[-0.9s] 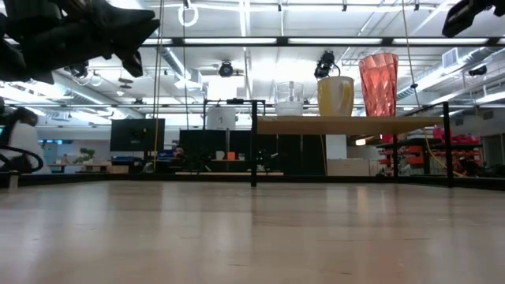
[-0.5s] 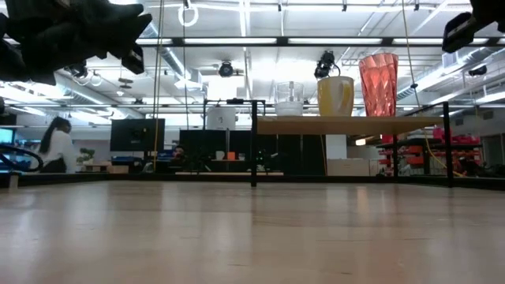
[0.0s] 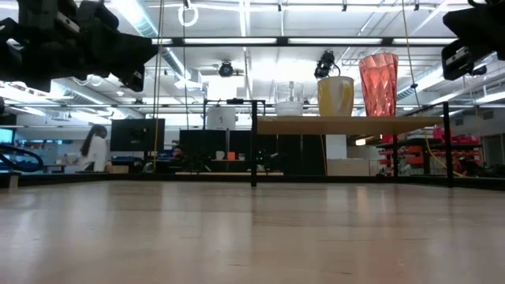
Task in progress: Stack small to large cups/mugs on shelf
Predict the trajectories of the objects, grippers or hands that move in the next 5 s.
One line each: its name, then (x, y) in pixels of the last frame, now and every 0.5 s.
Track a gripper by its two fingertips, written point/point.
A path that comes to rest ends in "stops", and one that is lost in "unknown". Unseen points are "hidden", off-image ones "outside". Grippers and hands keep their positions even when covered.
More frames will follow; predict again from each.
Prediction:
robot's left gripper: (158, 49)/(152, 43) outside outside outside outside (116, 21)/(106, 14) (115, 68)/(105, 61) stops
robot's right gripper: (446, 20)/(446, 20) (446, 16)/(445, 17) (446, 6)/(444, 8) outside outside (426, 18)/(425, 20) (429, 53)/(427, 54) stops

